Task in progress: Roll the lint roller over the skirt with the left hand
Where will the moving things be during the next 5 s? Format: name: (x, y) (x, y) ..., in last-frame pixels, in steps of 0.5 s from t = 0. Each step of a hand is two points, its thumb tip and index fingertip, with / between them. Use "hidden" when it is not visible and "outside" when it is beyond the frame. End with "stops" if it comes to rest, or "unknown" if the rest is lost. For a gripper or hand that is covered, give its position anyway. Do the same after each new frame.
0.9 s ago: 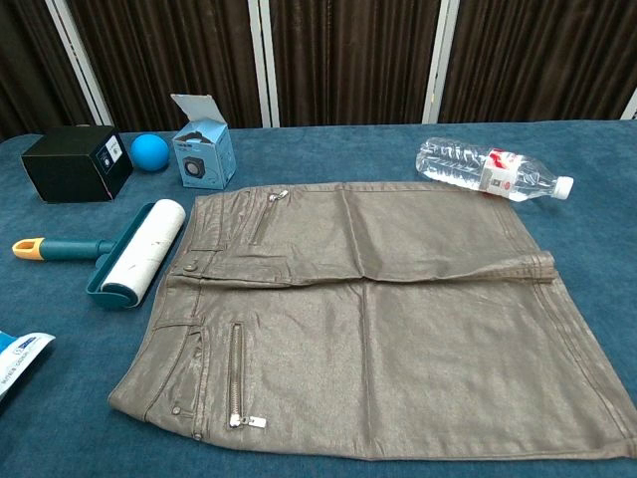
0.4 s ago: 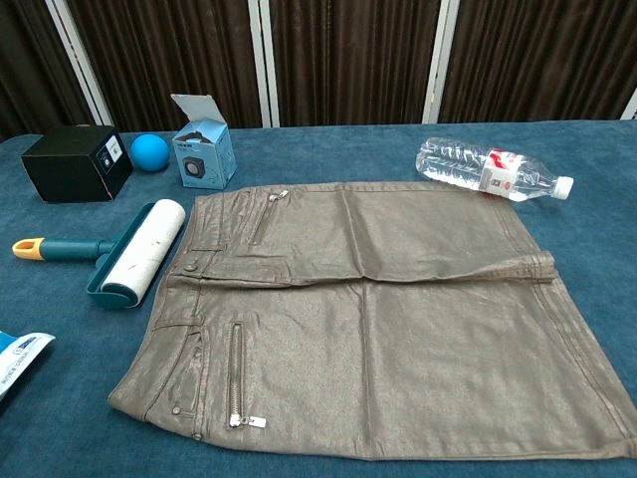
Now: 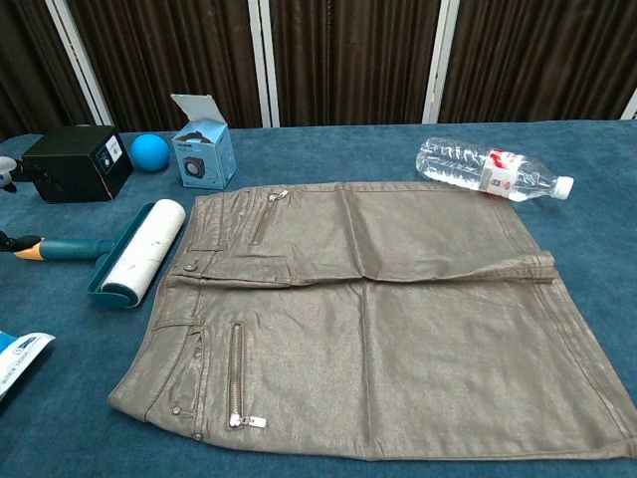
teal lint roller with white roll: (122, 253) (122, 253) (123, 253) (123, 253) (136, 239) (166, 216) (208, 223) (276, 252) (365, 283) (331, 265) (225, 229)
left robot hand: (41, 239)/(61, 190) (74, 259)/(99, 222) (94, 263)/(114, 233) (94, 264)/(108, 239) (103, 235)/(120, 217) (132, 200)/(150, 187) (178, 202)/(196, 190) (248, 228)/(267, 215) (334, 258)/(353, 244) (302, 243)/(320, 229) (196, 212)/(214, 198)

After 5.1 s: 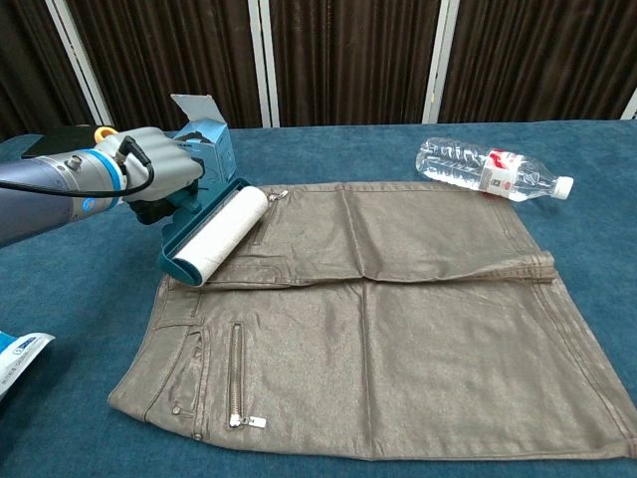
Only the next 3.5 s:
teal lint roller with white roll: (201, 222) (240, 241) (323, 279) (310, 276) (203, 235) (128, 228) (105, 240) (108, 242)
left robot hand: (173, 205)/(191, 191) (211, 224)/(230, 213) (291, 258)/(309, 248) (278, 256)/(298, 243) (175, 219)/(194, 204) (102, 218)/(118, 203) (40, 258)/(91, 181) outside

